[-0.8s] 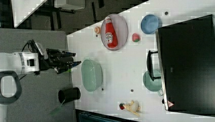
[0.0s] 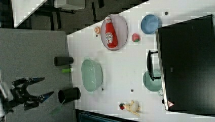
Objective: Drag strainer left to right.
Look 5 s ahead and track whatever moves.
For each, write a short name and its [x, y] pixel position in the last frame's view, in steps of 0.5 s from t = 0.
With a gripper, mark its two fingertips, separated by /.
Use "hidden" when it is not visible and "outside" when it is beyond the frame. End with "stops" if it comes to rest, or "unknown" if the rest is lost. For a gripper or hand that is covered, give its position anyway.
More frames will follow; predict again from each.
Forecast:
green oval strainer: [92, 75] [92, 75] [92, 75] [92, 75] [92, 75] [92, 76] [95, 77] [99, 76] [104, 76] [110, 75] [116, 74]
black robot gripper: [45, 79]/[54, 92] [60, 77]/[66, 90] [75, 75]/[78, 87] [90, 74]/[90, 85] [93, 71]/[94, 83] [95, 69]/[97, 82] [98, 71]/[99, 84] [102, 69]/[104, 83] [107, 67]/[108, 81] [113, 65]/[114, 79] [121, 64]/[122, 79]

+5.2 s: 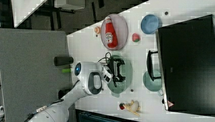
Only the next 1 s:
green oval strainer: [119, 74] [125, 74] [128, 74]
black robot gripper: [125, 64]/[126, 79] [133, 63]/[134, 79] [137, 63]/[138, 79]

